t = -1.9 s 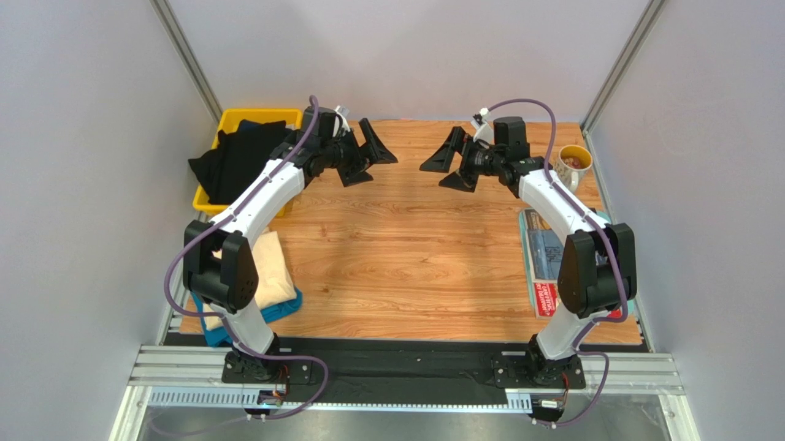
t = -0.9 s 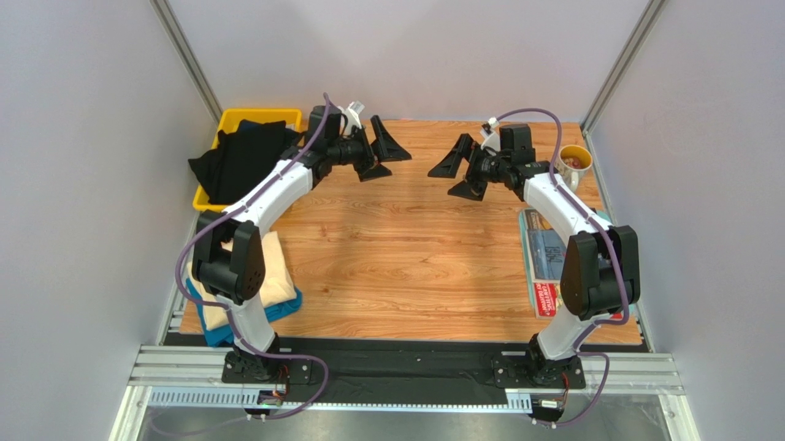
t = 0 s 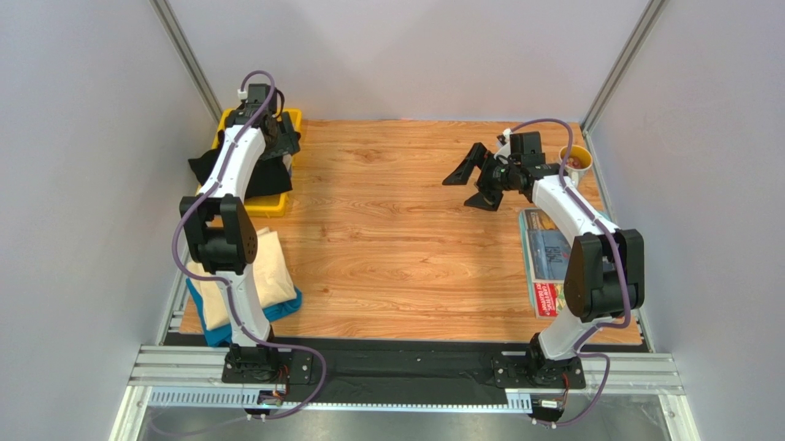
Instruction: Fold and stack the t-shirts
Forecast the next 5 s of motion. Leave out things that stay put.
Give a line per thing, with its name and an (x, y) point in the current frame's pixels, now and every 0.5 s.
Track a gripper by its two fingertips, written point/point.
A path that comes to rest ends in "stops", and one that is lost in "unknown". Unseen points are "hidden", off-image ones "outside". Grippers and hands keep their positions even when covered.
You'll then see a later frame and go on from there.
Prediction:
black t-shirt: (243, 160) (243, 160) (243, 160) (293, 160) (380, 205) (391, 221) (397, 235) stops
robot's left gripper: (258, 163)/(289, 154) (257, 168)/(277, 163) (271, 168)/(271, 168) (307, 122)/(307, 122) (388, 193)/(388, 193) (395, 232)/(395, 232) (374, 216)/(404, 221) (366, 209)/(396, 206) stops
robot's right gripper: (444, 183)/(464, 202) (444, 183)/(463, 203) (442, 185)/(461, 205) (440, 184)/(459, 203) (472, 164)/(491, 185) (469, 174)/(491, 195) (452, 188)/(473, 209) (448, 189)/(465, 208) (437, 211)/(458, 226) (431, 220)/(447, 229) (435, 219)/(435, 219)

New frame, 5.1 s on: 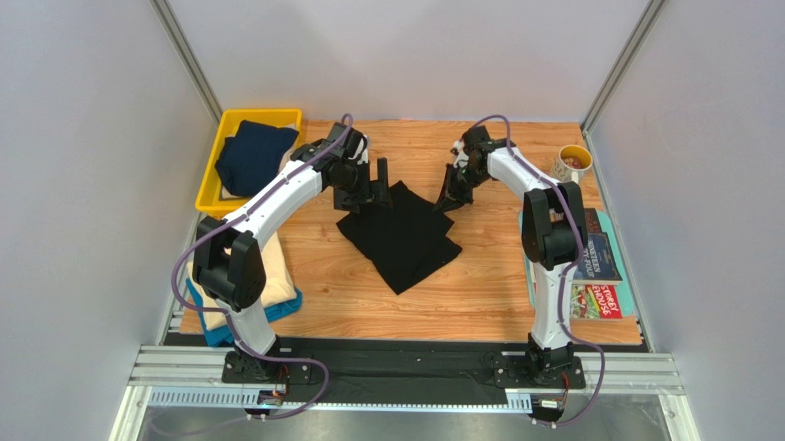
black t-shirt: (400, 236) (480, 165) (433, 202) (422, 211) (422, 211) (422, 211) (423, 209) (425, 198) (415, 206) (411, 213) (411, 213)
robot's left gripper: (361, 210)/(391, 205) (337, 198)/(367, 191) (318, 189)/(347, 179) (317, 194)/(346, 185) (320, 198)/(348, 189) (322, 203)/(349, 194) (323, 203)/(350, 194) (319, 188)/(347, 179) (295, 180)/(323, 171) (293, 177)/(321, 167) (299, 180)/(327, 170)
robot's right gripper: (437, 212)/(437, 212) (463, 138)/(463, 138) (384, 199)/(387, 200) (411, 179)/(427, 187) (419, 197)/(435, 205) (420, 212)/(430, 216) (411, 195)/(411, 195) (385, 108)/(385, 108) (347, 160)/(347, 160) (345, 194)/(352, 203) (383, 177)/(392, 187)

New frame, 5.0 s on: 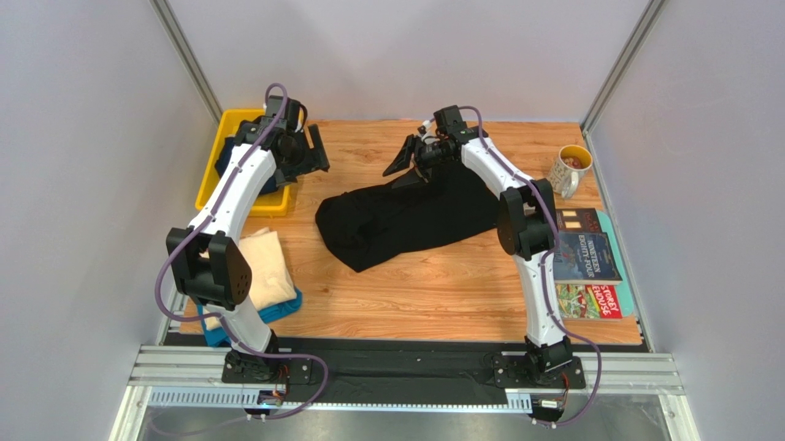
black t-shirt: (411, 213) (411, 213) (411, 213) (411, 213) (411, 213) (411, 213) (411, 213) (411, 213) (394, 197) (390, 220) (394, 223)
robot's left gripper: (298, 179)/(326, 169) (323, 192)/(346, 184) (345, 224)/(369, 218) (355, 232)/(355, 232) (349, 195)/(351, 194) (362, 223)/(377, 222) (369, 236)/(369, 236) (354, 207)/(354, 207) (257, 179)/(257, 179) (266, 211)/(266, 211) (271, 221)/(271, 221)
robot's right gripper: (383, 176)/(391, 187) (394, 198)/(403, 207) (428, 202)/(437, 211) (427, 207)/(434, 214) (438, 215)/(438, 215) (437, 215)/(443, 219) (437, 215)/(443, 220) (445, 223)/(445, 223) (457, 227)/(457, 227) (457, 247)/(458, 247) (441, 184)/(453, 191)

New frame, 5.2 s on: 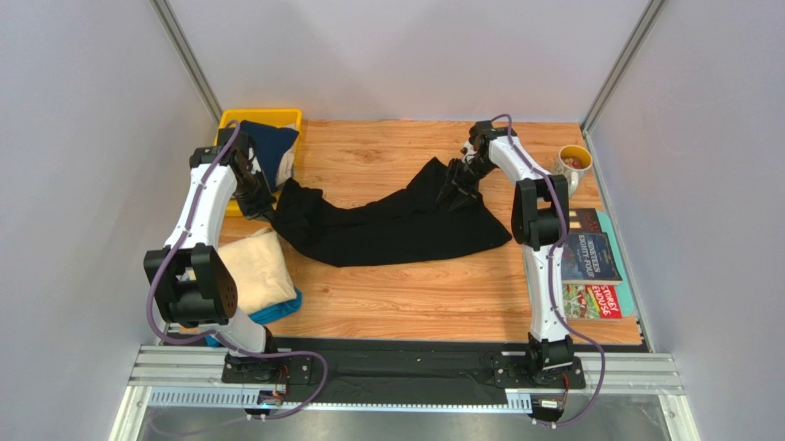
black t-shirt: (395, 224) (396, 225) (397, 225) (400, 204) (396, 168) (387, 150) (393, 174) (400, 217) (397, 232) (402, 238) (402, 238)
robot's left gripper: (276, 221)/(276, 221) (283, 221)/(283, 221) (285, 221)/(285, 221) (282, 203)/(282, 203) (262, 147)/(262, 147) (267, 128)/(267, 128) (284, 195)/(285, 194) (280, 219)/(282, 218) (278, 221)/(288, 216) (299, 202)/(308, 198) (309, 205)/(318, 202)
robot's right gripper: (437, 202)/(449, 209) (426, 205)/(439, 213) (428, 209)/(428, 209) (444, 148)/(444, 148) (471, 90)/(471, 90) (505, 45)/(505, 45) (495, 148)/(495, 148) (502, 249)/(502, 249) (502, 257)/(510, 264) (494, 227)/(507, 235) (452, 194)/(466, 198)

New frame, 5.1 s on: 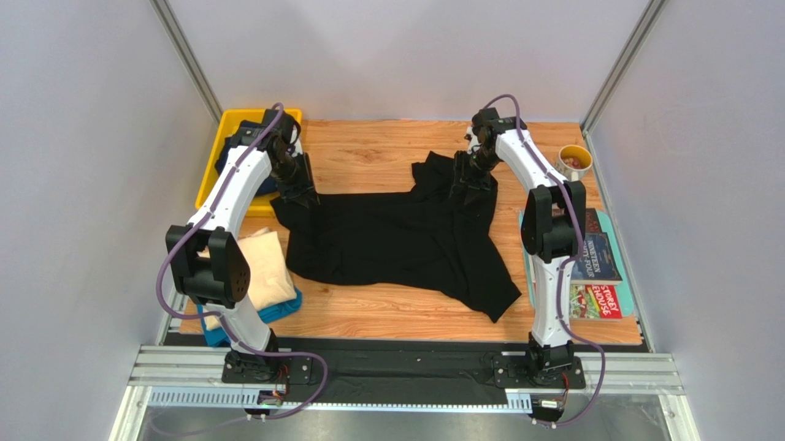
robot's left gripper: (309, 205)/(318, 202) (314, 208)/(323, 205) (316, 210)/(324, 207) (322, 199)/(330, 197) (325, 197)/(333, 195) (323, 204)/(332, 202) (328, 211)/(336, 209) stops
robot's right gripper: (452, 198)/(466, 202) (452, 208)/(466, 211) (457, 215)/(457, 215) (503, 230)/(503, 230) (508, 232)/(522, 236) (478, 178)/(494, 182) (452, 182)/(468, 185) (462, 181)/(477, 184) (477, 182)/(477, 182) (496, 189)/(496, 189) (494, 185)/(509, 188)

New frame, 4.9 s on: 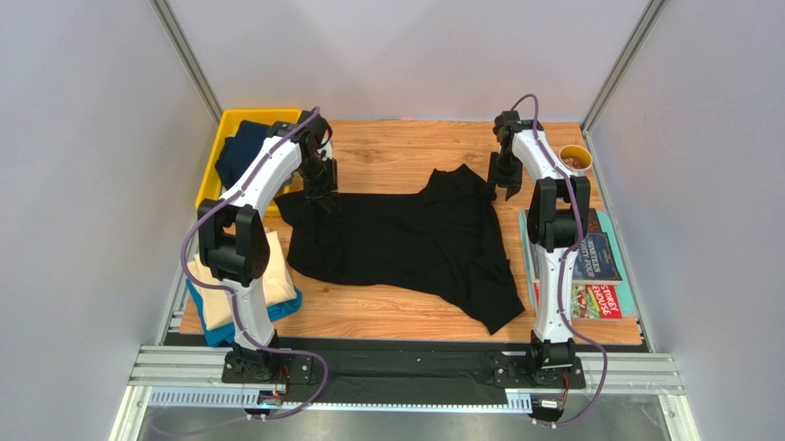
robot's left gripper: (332, 211)/(340, 209) (331, 212)/(339, 210) (334, 213)/(342, 211) (334, 213)/(342, 211) (334, 215)/(342, 213) (334, 215)/(342, 213) (324, 214)/(334, 213) (318, 207)/(329, 205) (324, 192)/(335, 189) (329, 195)/(339, 192) (332, 203)/(342, 200)
robot's right gripper: (495, 197)/(507, 198) (479, 161)/(496, 166) (460, 154)/(475, 161) (453, 160)/(467, 165) (459, 163)/(469, 165) (466, 169)/(466, 169) (470, 174)/(470, 174) (483, 132)/(483, 132) (492, 145)/(492, 145) (473, 187)/(473, 187) (476, 173)/(497, 176)

